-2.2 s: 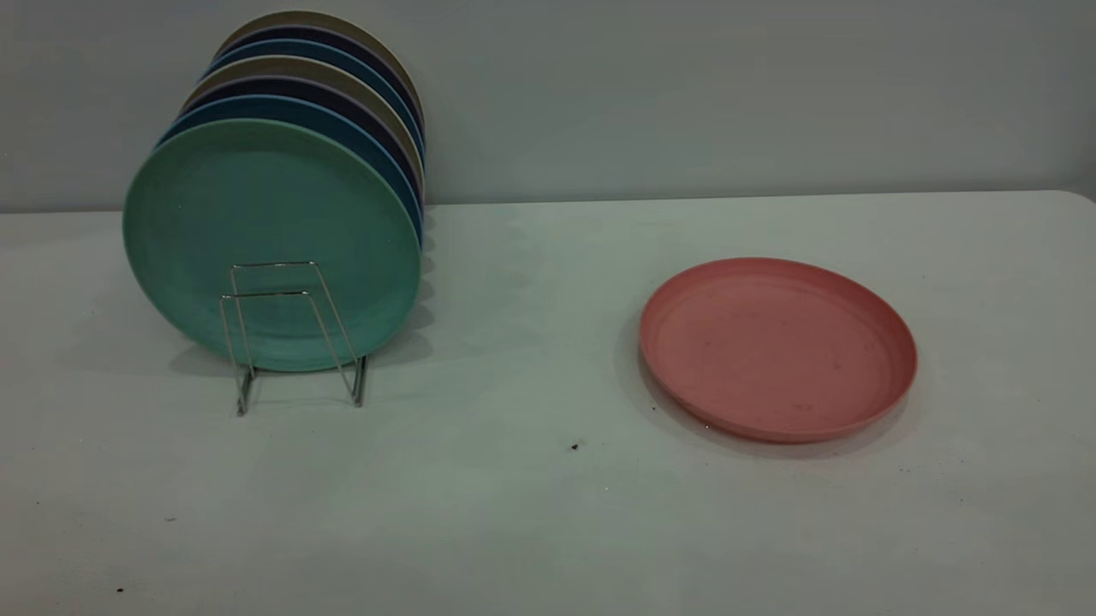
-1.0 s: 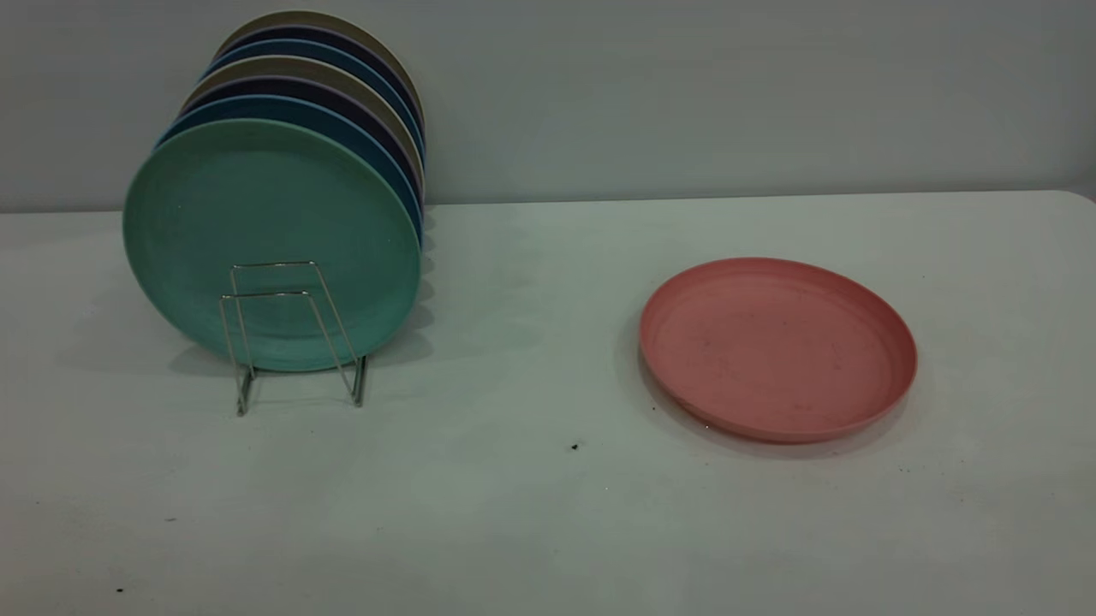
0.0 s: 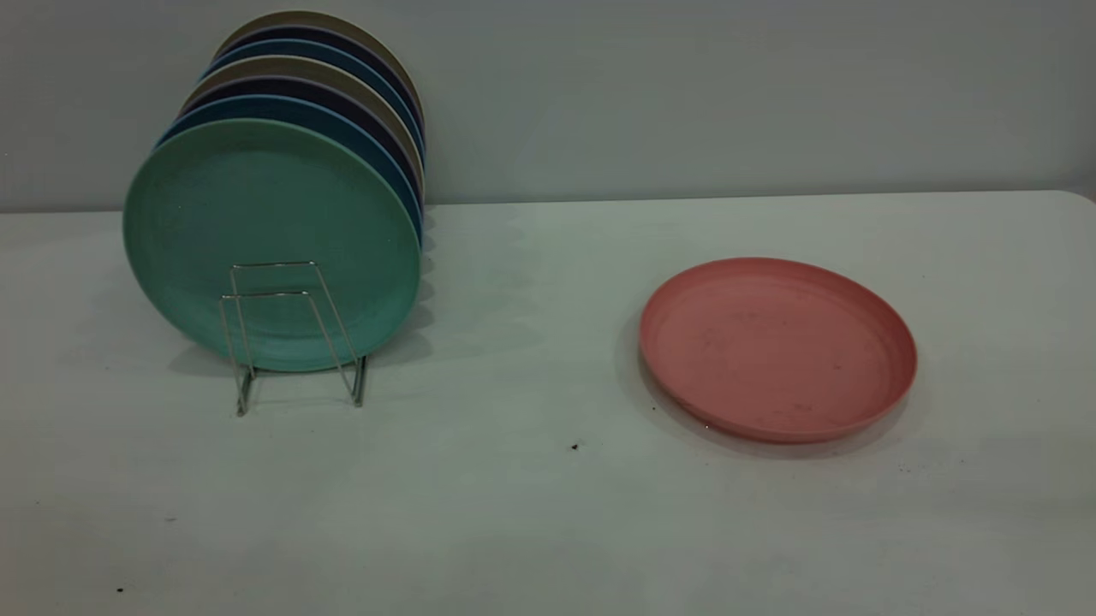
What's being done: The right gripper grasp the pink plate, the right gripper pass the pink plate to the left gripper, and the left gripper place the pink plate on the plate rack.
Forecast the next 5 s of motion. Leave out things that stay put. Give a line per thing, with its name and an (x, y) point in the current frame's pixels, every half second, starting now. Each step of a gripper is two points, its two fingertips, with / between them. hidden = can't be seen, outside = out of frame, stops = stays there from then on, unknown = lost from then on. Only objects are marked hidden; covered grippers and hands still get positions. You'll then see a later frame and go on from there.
pink plate: (778, 349) (778, 349) (778, 349) (774, 350) (771, 351) (767, 352) (767, 352) (766, 352) (743, 363) (712, 345) (648, 335)
robot's left gripper: outside outside outside/(36, 10) outside/(35, 18) outside/(36, 28) outside/(36, 31) outside/(36, 30) outside/(36, 30) outside/(37, 35) (52, 161)/(98, 139) (225, 262)/(268, 241)
robot's right gripper: outside outside (963, 245)/(1010, 254) (900, 310)/(937, 322) (886, 330)/(916, 340) (878, 349)/(905, 360) (877, 343)/(898, 352) (875, 358)/(894, 367) (863, 366)/(864, 367) (820, 340)/(821, 341) (811, 333)/(811, 334)

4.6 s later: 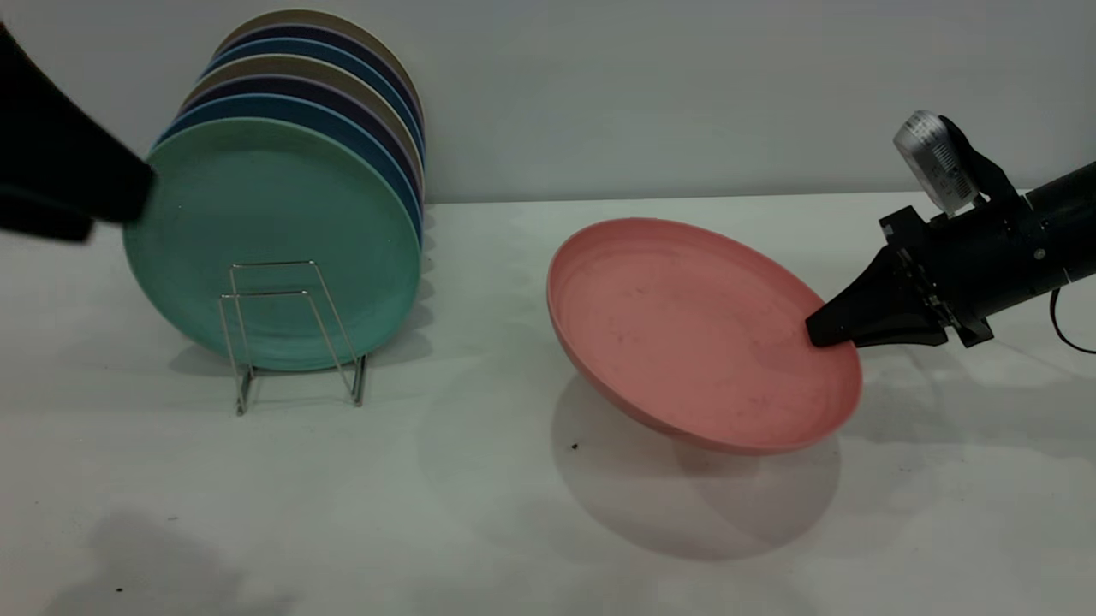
pink plate: (704, 335) (626, 334) (536, 325) (442, 307) (417, 323) (376, 350) (276, 314) (220, 213) (231, 125) (229, 114) (226, 135)
robot's left gripper: (92, 215)/(140, 196) (264, 263)/(304, 238) (300, 264)/(336, 237) (308, 255)/(333, 235) (304, 255)/(314, 248) (285, 267)/(291, 266) (247, 172)/(249, 178) (238, 86)/(237, 94) outside outside outside/(233, 7)
robot's right gripper: (818, 335)/(819, 336) (785, 331)/(785, 332) (668, 333)/(668, 334) (590, 280)/(591, 281) (582, 274)/(587, 280) (645, 209)/(671, 263) (761, 234)/(782, 277) (787, 295)/(814, 324) (791, 300)/(819, 327) stops

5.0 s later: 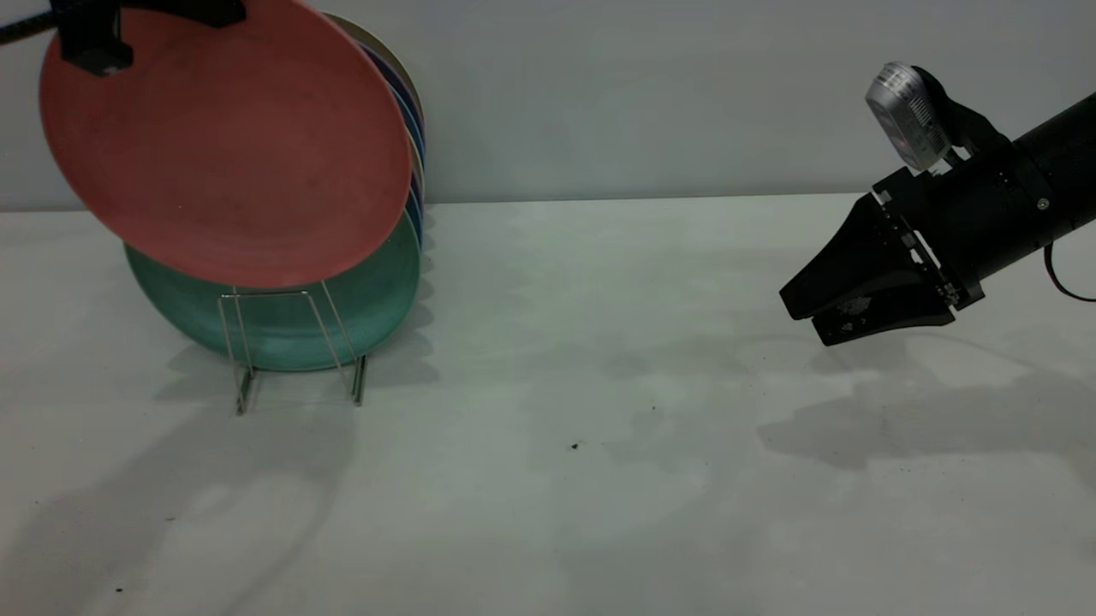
pink plate: (226, 135) (215, 164) (212, 209) (216, 245) (240, 272) (272, 275) stops
robot's left gripper: outside/(233, 7) (224, 42)/(225, 52) (215, 81)/(216, 91) (231, 133)/(231, 143) (236, 144)/(237, 174) (224, 91)/(233, 160) outside outside outside outside outside
robot's right gripper: (793, 304)/(820, 330) (793, 304)/(820, 330) (796, 311)/(823, 336) (796, 310)/(823, 337) (796, 311)/(823, 337) (796, 311)/(823, 337) (847, 322)/(884, 336) (1027, 159)/(1087, 149) outside outside outside

